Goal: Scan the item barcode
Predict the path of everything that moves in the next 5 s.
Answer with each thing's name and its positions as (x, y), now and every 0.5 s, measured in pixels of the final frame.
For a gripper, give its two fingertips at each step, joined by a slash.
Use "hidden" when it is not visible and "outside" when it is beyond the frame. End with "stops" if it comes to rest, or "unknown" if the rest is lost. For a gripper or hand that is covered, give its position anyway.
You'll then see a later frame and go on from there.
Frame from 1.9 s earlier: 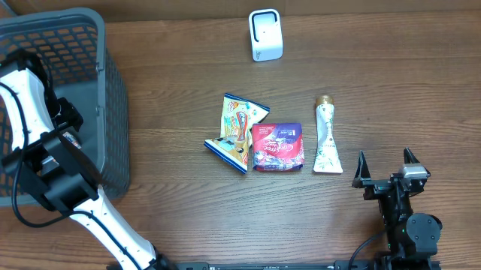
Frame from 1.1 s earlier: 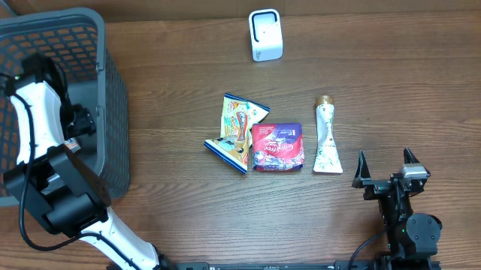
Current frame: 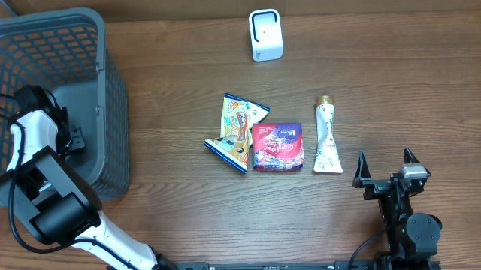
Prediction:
small orange packet: (65, 152) (65, 156) (114, 126) (189, 129) (206, 140) stops
robot's left gripper: (62, 155)/(78, 151) (75, 153)/(75, 153) (52, 86)/(52, 86) (168, 73)/(168, 73) (256, 111)/(256, 111) (186, 121)/(186, 121) (133, 131)/(133, 131) (119, 141)/(119, 141) (105, 146)/(105, 146) (104, 143)/(104, 143) (99, 128)/(99, 128)

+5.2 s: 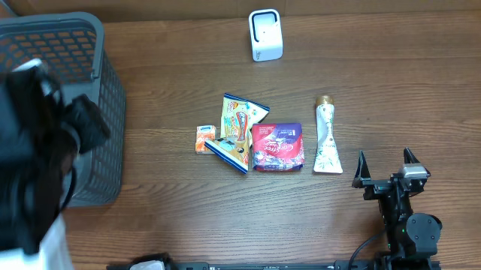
pink and purple Carefree pack: (278, 147) (278, 147) (278, 147) (278, 147) (278, 147) (278, 147) (279, 146) (279, 146) (280, 145) (284, 143) (288, 141)
robot's left gripper: (61, 129)/(94, 112) (84, 136)/(131, 112) (115, 127)/(156, 104) (125, 125)/(163, 102) stops
robot's right gripper: (360, 152)/(403, 149) (360, 152)/(402, 149) (337, 165)/(374, 144) (332, 182)/(364, 148) (336, 139)/(361, 109) (289, 144)/(313, 136) (247, 163)/(277, 143) (251, 173)/(276, 148) (263, 166)/(279, 150) (281, 160)/(283, 158) (277, 137)/(280, 136)

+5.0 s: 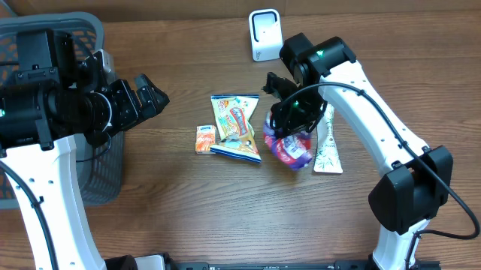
pink and purple Carefree pack: (288, 141) (288, 140) (287, 138) (291, 139) (298, 143) (291, 149) (290, 152) (283, 167) (283, 169) (278, 156) (281, 127)
yellow snack bag: (236, 127) (237, 123) (239, 119) (240, 116) (240, 116) (240, 116) (240, 116) (240, 116) (240, 116) (237, 111) (230, 100)
robot's right gripper: (277, 137)/(280, 136) (232, 133)/(232, 133) (263, 138)/(269, 138) (315, 127)/(330, 127) (302, 114)/(329, 109) (289, 157)/(312, 153) (284, 134)/(300, 122) (285, 161)/(306, 155) (288, 158)/(309, 151) (291, 161)/(292, 161) (290, 111)/(291, 111)

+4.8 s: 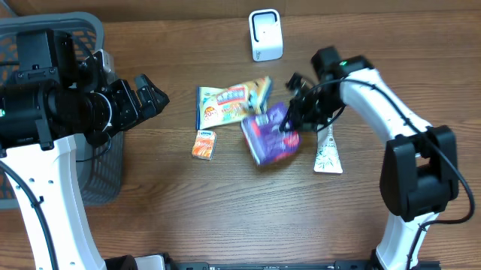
pink and purple Carefree pack: (271, 134) (297, 115) (279, 131) (274, 132) (279, 132) (277, 116) (280, 116) (281, 116) (310, 110) (305, 140) (301, 162)
yellow snack bag: (232, 103) (227, 96) stops
robot's right gripper: (283, 131)/(283, 131) (310, 112)/(311, 112) (276, 126)/(308, 129) (285, 133)/(307, 135) (294, 135)/(294, 135) (291, 116)/(291, 116) (294, 117)/(294, 117) (296, 117)/(296, 117) (326, 106)/(326, 106) (309, 139)/(311, 139) (305, 161)/(313, 156)

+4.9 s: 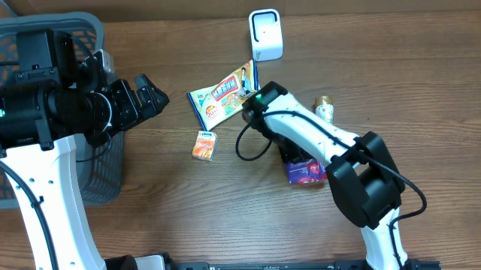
pink and purple Carefree pack: (304, 161) (286, 167) (279, 170) (279, 170) (279, 170) (279, 170) (282, 167) (278, 163) (262, 157) (247, 151) (245, 146)
robot's left gripper: (125, 125)/(164, 101) (125, 125)/(164, 101) (125, 125)/(164, 101) (125, 125)/(163, 101) (213, 166)/(243, 160) (236, 164)/(258, 150) (253, 164)/(262, 157) (251, 161)/(251, 161) (200, 150)/(229, 130) (157, 114)/(187, 89) (152, 121)/(182, 96)
robot's right gripper: (317, 157)/(321, 155) (262, 158)/(286, 145) (308, 114)/(347, 113) (351, 88)/(388, 99) (347, 89)/(383, 101) (339, 90)/(374, 104) (337, 97)/(372, 111) (336, 92)/(376, 100) (248, 132)/(282, 116) (243, 136)/(271, 120) (224, 181)/(240, 161)

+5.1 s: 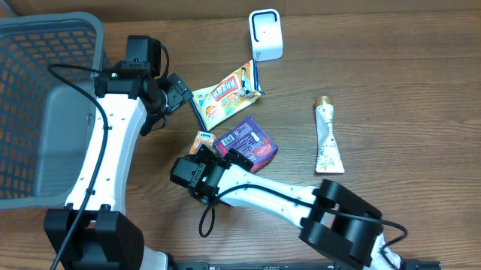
pink and purple Carefree pack: (246, 146) (250, 142) (239, 143) (228, 144) (248, 153) (265, 158) (269, 158) (268, 156) (269, 111) (270, 66) (271, 21)
robot's right gripper: (230, 180)/(244, 160) (239, 167)/(250, 154) (251, 160)/(252, 159) (228, 146)/(228, 146) (250, 152)/(250, 152) (298, 134)/(314, 138) (277, 152)/(303, 147) (278, 157)/(288, 156) (274, 107)/(275, 107) (279, 27)/(280, 28) (279, 35)/(279, 35)

